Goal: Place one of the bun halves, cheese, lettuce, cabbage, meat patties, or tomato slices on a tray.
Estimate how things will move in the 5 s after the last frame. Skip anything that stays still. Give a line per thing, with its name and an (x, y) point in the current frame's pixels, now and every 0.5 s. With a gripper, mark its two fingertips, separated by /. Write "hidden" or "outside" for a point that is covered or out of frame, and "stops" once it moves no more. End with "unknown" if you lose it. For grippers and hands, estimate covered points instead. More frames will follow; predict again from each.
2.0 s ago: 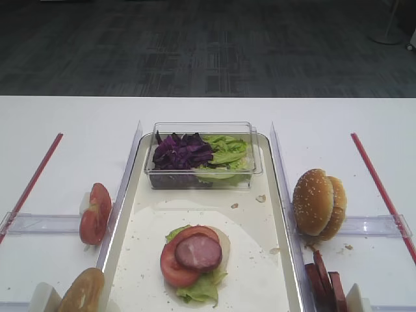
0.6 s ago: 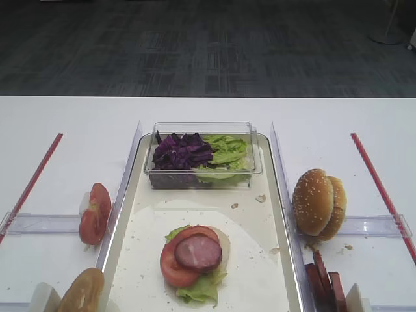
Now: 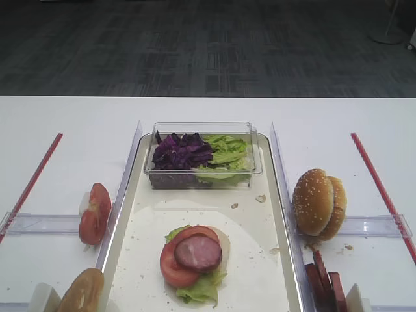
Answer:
robot's left gripper: outside outside (13, 101)/(43, 102) (42, 138)/(69, 138) (43, 138)/(70, 139) (87, 119)/(112, 123) (136, 126)/(160, 133) (163, 127)/(187, 136) (169, 126)/(193, 136) (172, 132)/(195, 141) (176, 138)/(199, 147)

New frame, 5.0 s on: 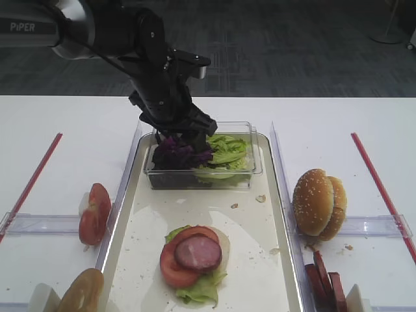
robot's left gripper: (176, 138)/(199, 147) (178, 143)/(200, 152) (178, 151)/(200, 160) (178, 148)/(200, 157) (178, 151)/(199, 160) (179, 152)/(197, 161) (181, 153)/(192, 158) (185, 154)/(189, 155) (187, 154)/(188, 154) (185, 156)/(186, 156) (185, 147)/(186, 148)

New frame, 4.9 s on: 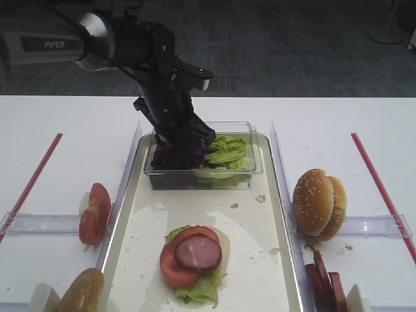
purple cabbage shreds: (179, 150) (178, 138) (179, 129) (179, 119) (181, 118) (181, 118) (187, 117) (189, 110) (198, 118) (202, 129) (197, 149)
robot's left gripper: (185, 149)/(186, 150) (187, 129)/(188, 129) (188, 113)/(189, 113) (189, 113)/(189, 113) (189, 113)/(189, 113) (189, 113)/(189, 113) (195, 114)/(195, 114) (195, 101)/(196, 101) (205, 108)/(206, 108) (218, 122)/(219, 122) (211, 139)/(212, 139)

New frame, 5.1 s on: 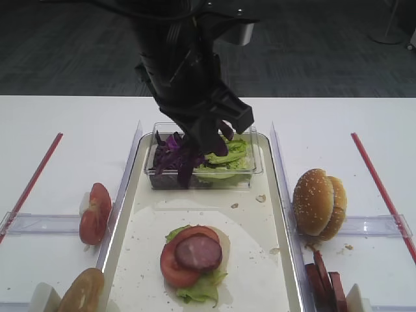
purple cabbage shreds: (195, 155) (179, 200) (178, 203) (180, 215) (182, 227) (183, 238) (186, 240) (189, 242) (192, 244) stops
robot's left gripper: (207, 146)/(208, 147) (190, 196)/(191, 197) (188, 202)/(189, 202) (194, 217)/(194, 217) (194, 235)/(194, 236) (194, 239)/(194, 239) (201, 250)/(201, 250) (200, 249)/(200, 250) (199, 249)/(202, 251) (196, 246)/(203, 253) (188, 240)/(202, 253)

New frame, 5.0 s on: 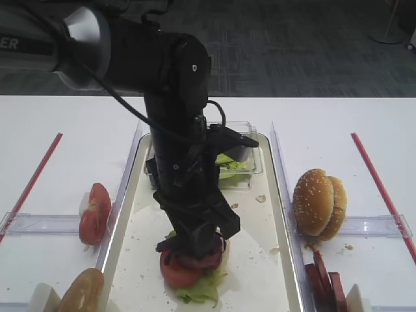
robot's left gripper: (188, 240)/(202, 254) (187, 239)/(204, 255) (184, 236)/(207, 258) (187, 230)/(212, 253) (208, 195)/(235, 216) (204, 181)/(230, 202) (203, 181)/(230, 202) (188, 172)/(214, 193) (154, 152)/(179, 168) (112, 136)/(139, 147) (72, 126)/(100, 133)

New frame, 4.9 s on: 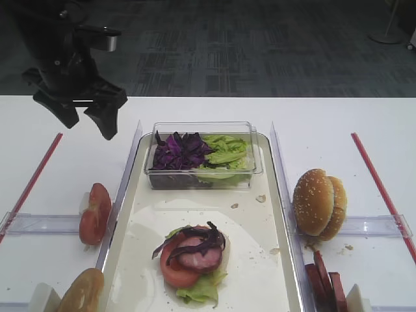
robot's left gripper: (79, 128)/(107, 135) (44, 122)/(74, 127) (25, 121)/(55, 124) (25, 121)/(55, 124) (8, 114)/(40, 117) outside/(23, 130) outside outside outside outside outside

